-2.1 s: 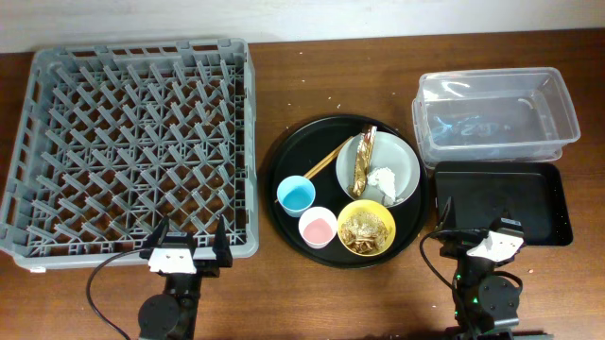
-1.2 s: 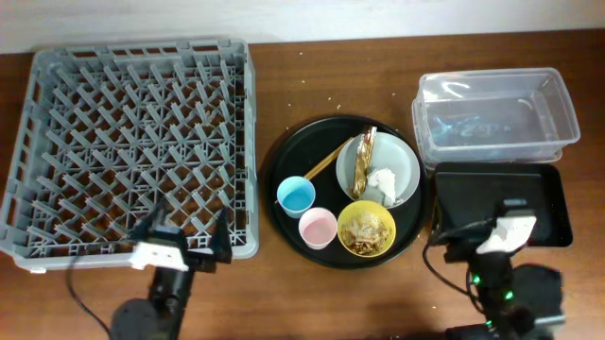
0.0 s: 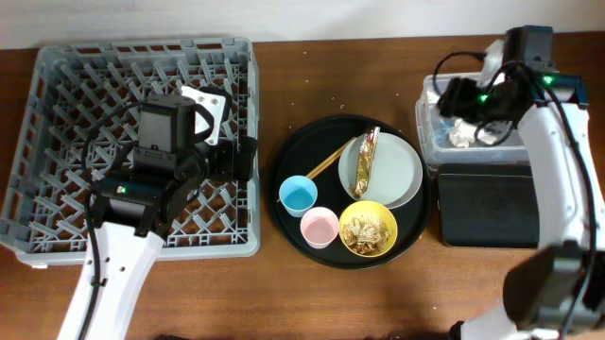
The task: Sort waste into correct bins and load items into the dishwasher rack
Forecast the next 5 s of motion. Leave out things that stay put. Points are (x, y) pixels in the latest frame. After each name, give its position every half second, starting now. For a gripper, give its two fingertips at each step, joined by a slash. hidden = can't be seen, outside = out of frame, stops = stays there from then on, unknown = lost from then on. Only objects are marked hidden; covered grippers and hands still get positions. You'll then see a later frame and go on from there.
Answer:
gold wrapper: (365, 162) (378, 161) hidden (505, 125) (505, 125) (505, 125) (505, 125) (505, 125) (505, 125) (505, 125) hidden
pink cup: (320, 228) (320, 228) (320, 228) (320, 228) (304, 202) (278, 160) (226, 172) (167, 198) (109, 224) (97, 230) hidden
blue cup: (298, 195) (298, 195) (298, 195) (298, 195) (298, 195) (298, 195) (298, 195) (298, 195) (298, 195) (313, 157) (287, 139)
robot's left gripper: (202, 136)/(254, 144) (202, 136)/(254, 144) (202, 136)/(254, 144) (203, 135)/(254, 144) (242, 138)/(284, 147) (265, 142)/(262, 154) (237, 130)/(248, 127) (58, 237)/(73, 206) (68, 194)/(103, 152) (179, 130)/(206, 117) (306, 150)/(300, 157)
robot's right gripper: (435, 104)/(465, 114) (369, 172)/(370, 172) (469, 78)/(505, 97) (368, 218)/(388, 217) (329, 234)/(330, 235) (297, 143)/(297, 142) (309, 132)/(323, 119) (319, 182)/(357, 171) (309, 190)/(341, 180) (328, 154)/(328, 154) (310, 131)/(310, 130)

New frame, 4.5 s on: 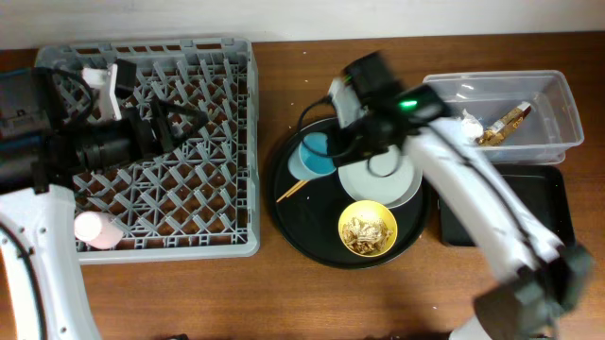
blue cup: (313, 157) (287, 139) (233, 154) (143, 223) stops
yellow bowl: (367, 228) (367, 228) (367, 228) (367, 228) (367, 228) (392, 216) (456, 189) (488, 185) (436, 202) (341, 224) (340, 223)
food scraps: (365, 233) (365, 233) (365, 233) (365, 233) (365, 234) (394, 230) (462, 215) (493, 215) (491, 213) (491, 202) hidden
robot's left gripper: (179, 130)/(206, 117) (306, 150)/(300, 157) (198, 158)/(224, 148) (136, 240)/(168, 217) (128, 161)/(182, 145) (139, 156)/(192, 143) stops
robot's right gripper: (328, 154)/(328, 154) (310, 131)/(310, 130) (332, 153)/(359, 141) (341, 165)/(374, 155) (341, 210)/(367, 205) (346, 236)/(347, 236) (455, 163)/(455, 163) (494, 164)/(494, 164) (408, 198)/(408, 198) (316, 236)/(334, 222) (465, 204)/(540, 186)

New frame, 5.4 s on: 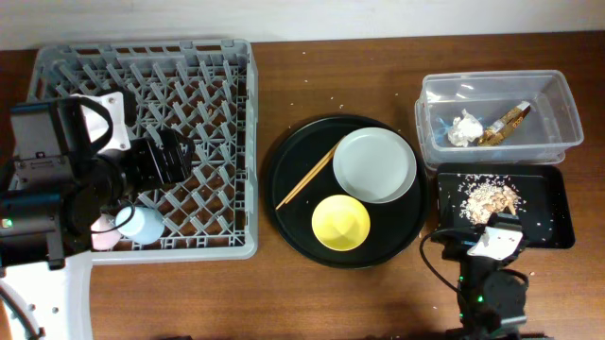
yellow bowl: (340, 223) (340, 223) (314, 203) (247, 153) (143, 118) (139, 133) (146, 141) (146, 139) (127, 141) (138, 155) (154, 162)
robot's left gripper: (140, 158)/(193, 145) (140, 158)/(193, 145) (288, 170)/(328, 179) (315, 206)/(315, 206) (131, 135)/(131, 135) (117, 149)/(117, 149) (127, 147)/(127, 147) (139, 148)/(139, 148) (92, 149)/(92, 149) (118, 168)/(150, 168) (291, 134)/(319, 137)

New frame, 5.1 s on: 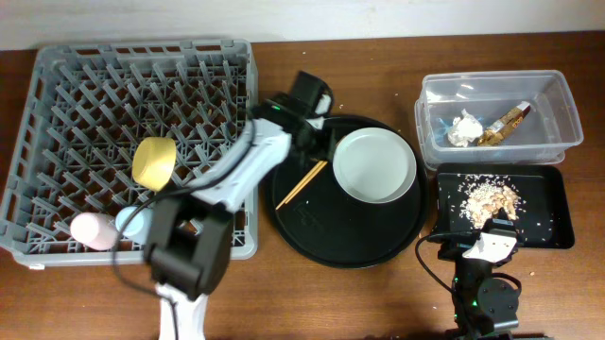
pale grey plate: (374, 165) hidden hidden hidden (200, 141) (200, 141) (200, 141) (200, 141) (200, 141) (200, 141) hidden
wooden chopstick: (311, 173) (310, 171) (308, 169) (306, 168) (305, 170) (247, 157) (235, 174) (234, 176) hidden (234, 176) (234, 176)
wooden chopstick: (320, 167) (319, 166) (322, 168) (323, 169) (322, 170) (318, 173) (318, 173) (318, 173) (300, 145) (234, 168) (234, 168)
robot's left gripper: (308, 144)/(334, 148) (329, 161)/(329, 161) (145, 116)/(145, 116) (206, 130)/(247, 129) (308, 149)/(320, 156) (261, 128)/(261, 128) (225, 137)/(249, 138) (319, 159)/(330, 166) (294, 111)/(294, 111) (222, 135)/(246, 136) (155, 140)/(232, 156)

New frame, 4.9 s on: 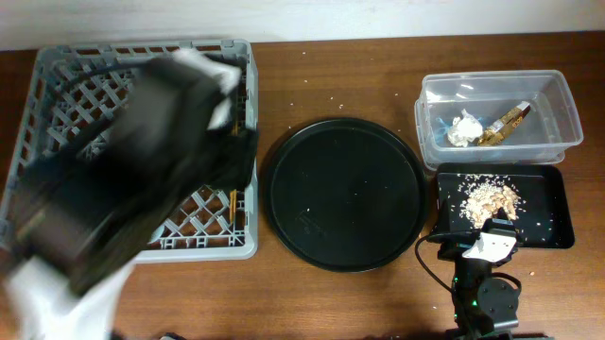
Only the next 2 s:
robot's left gripper: (210, 125)/(253, 135) (94, 178)/(167, 162) (144, 222)/(191, 207) stops

